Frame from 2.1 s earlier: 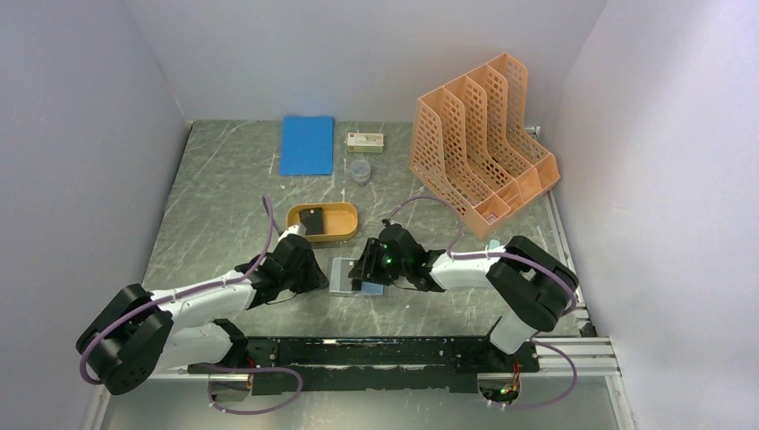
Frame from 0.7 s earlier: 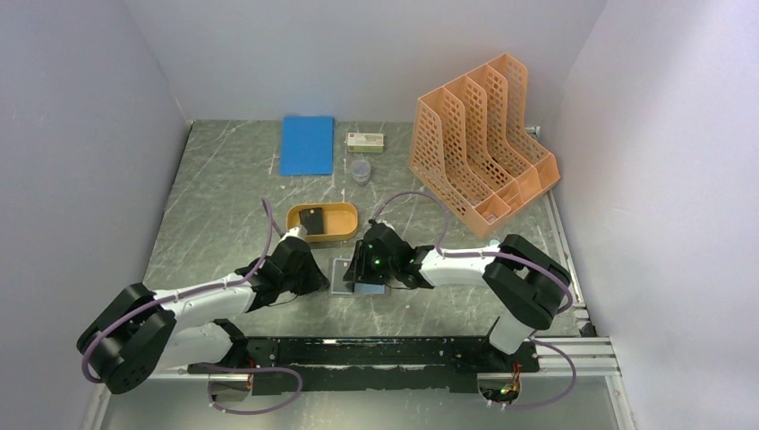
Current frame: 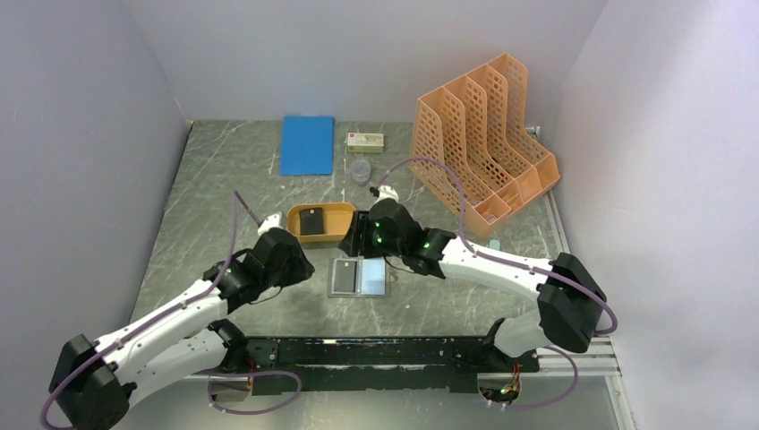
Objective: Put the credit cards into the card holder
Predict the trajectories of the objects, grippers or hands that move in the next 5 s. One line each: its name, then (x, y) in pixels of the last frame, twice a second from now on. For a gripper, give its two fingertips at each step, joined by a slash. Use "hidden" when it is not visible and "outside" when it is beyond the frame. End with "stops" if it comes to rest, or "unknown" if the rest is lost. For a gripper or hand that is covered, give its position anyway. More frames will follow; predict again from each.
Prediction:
robot's left gripper: (302, 272)/(313, 268) (275, 248)/(302, 241) (271, 253)/(299, 247) (270, 253)/(298, 246) (270, 254)/(298, 247) (271, 255)/(298, 248) stops
robot's right gripper: (341, 245)/(356, 244) (311, 212)/(330, 210) (315, 217)/(333, 217) (313, 220)/(330, 220) (317, 219)/(323, 219) (322, 219)/(323, 219) (322, 214)/(322, 214) (322, 215)/(322, 215) (326, 217)/(327, 217) (325, 222)/(326, 222) (314, 216)/(333, 220)

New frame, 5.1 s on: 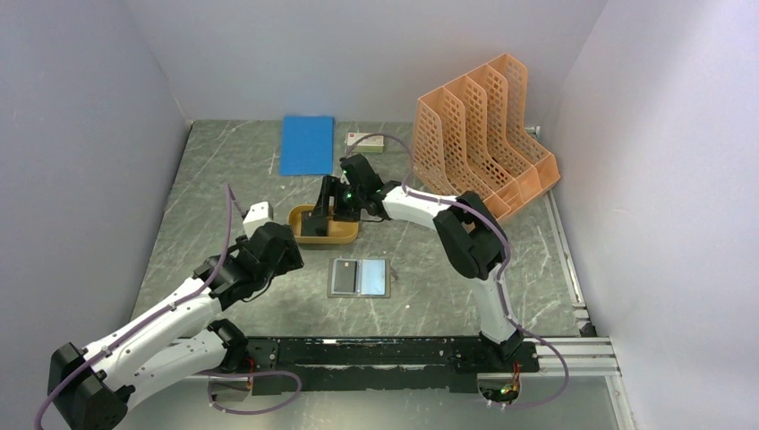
robot's left gripper: (272, 260)/(298, 253) (272, 260)/(298, 253) (272, 260)/(298, 253) (272, 261)/(299, 254) (274, 261)/(300, 254) (273, 258)/(299, 249) (287, 233)/(308, 222) (296, 225)/(314, 217) (301, 224)/(313, 219) stops
robot's right gripper: (313, 216)/(333, 219) (315, 222)/(332, 222) (321, 221)/(328, 222) (333, 224)/(336, 224) (328, 226)/(333, 227) (321, 227)/(332, 228) (318, 225)/(328, 226) (319, 225)/(328, 227) (319, 225)/(327, 226) (321, 222)/(331, 223) (332, 221)/(337, 222)

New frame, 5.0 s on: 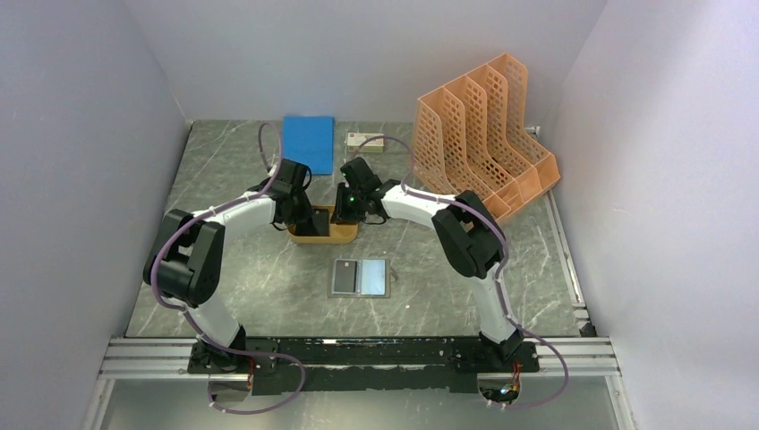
robot's left gripper: (299, 219)/(309, 215) (296, 222)/(309, 217) (267, 217)/(279, 210) (277, 232)/(285, 228) (278, 231)/(286, 226) (272, 216)/(283, 209) (286, 208)/(299, 202) (276, 218)/(298, 210) (274, 230)/(295, 224) stops
robot's right gripper: (332, 222)/(337, 222) (328, 223)/(333, 224) (328, 224)/(333, 224) (320, 225)/(324, 226) (318, 226)/(323, 227) (323, 216)/(331, 217) (309, 217)/(325, 220) (311, 217)/(328, 221) (312, 220)/(327, 224) (310, 221)/(323, 225) (312, 222)/(318, 223)

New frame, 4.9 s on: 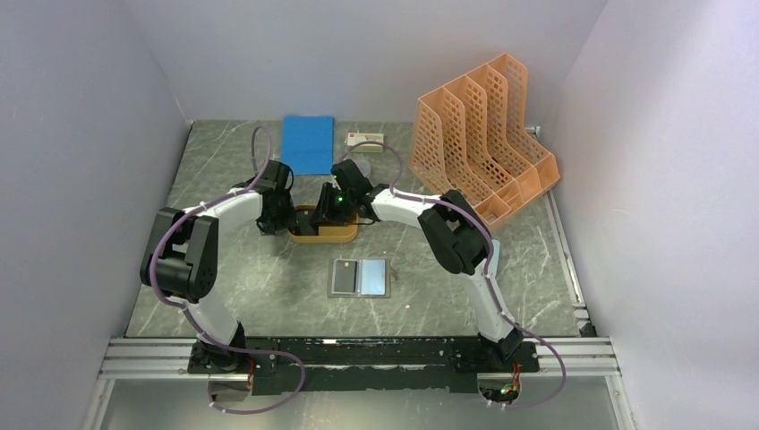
black credit card: (307, 222) (308, 222) (313, 223) (312, 219) (315, 205) (381, 241) (393, 281) (392, 293) (391, 295) (388, 295) (382, 291)
robot's left gripper: (275, 233)/(292, 228) (276, 233)/(292, 228) (276, 233)/(291, 229) (274, 233)/(290, 228) (264, 219)/(293, 207) (312, 240)/(342, 242) (349, 276)/(374, 282) (351, 272)/(376, 275) (342, 273)/(368, 276) stops
robot's right gripper: (312, 222)/(318, 224) (315, 222)/(318, 223) (320, 223)/(322, 224) (320, 217)/(320, 217) (322, 203)/(322, 203) (388, 239)/(388, 239) (400, 283)/(400, 283) (397, 289)/(398, 289) (397, 291)/(397, 291) (394, 293)/(394, 293) (387, 287)/(387, 287)

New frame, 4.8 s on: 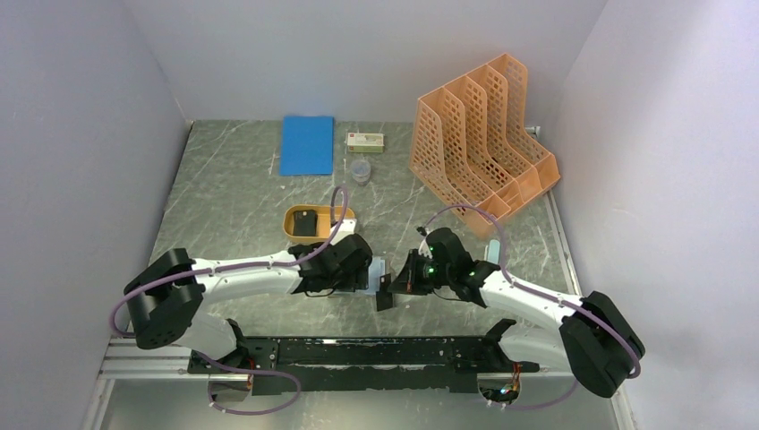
black credit card: (384, 292) (377, 289) (373, 287) (368, 286) (360, 286) (355, 285) (370, 280) stops
robot's left gripper: (338, 277)/(365, 279) (338, 267)/(367, 265) (342, 271)/(368, 269) (339, 271)/(362, 269) (330, 262)/(359, 260) (327, 265)/(346, 263) (323, 261)/(337, 259) (304, 273)/(320, 270) (303, 277)/(318, 274) (307, 275)/(318, 273) (312, 275)/(319, 273)
robot's right gripper: (390, 288)/(390, 288) (382, 284)/(382, 284) (377, 283)/(377, 283) (375, 281)/(375, 281) (366, 280)/(366, 280) (359, 282)/(359, 283) (381, 272)/(382, 272) (373, 275)/(373, 275) stops

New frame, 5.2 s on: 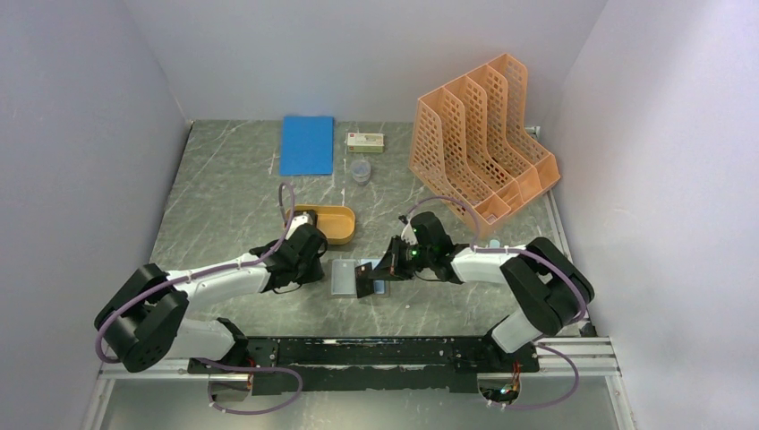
robot's left gripper: (316, 274)/(322, 273) (320, 273)/(325, 272) (321, 273)/(326, 272) (324, 273)/(328, 272) (325, 274)/(329, 273) (327, 275)/(331, 274) (328, 275)/(331, 274) (310, 278)/(330, 273) (277, 217)/(303, 208) (267, 222)/(288, 210) (273, 228)/(292, 218)
robot's right gripper: (370, 276)/(371, 276) (369, 276)/(369, 276) (367, 271)/(367, 271) (364, 271)/(364, 271) (359, 274)/(366, 277) (353, 275)/(362, 279) (347, 275)/(357, 279) (349, 259)/(369, 262) (325, 219)/(341, 219) (309, 225)/(326, 226) (310, 223)/(322, 225)

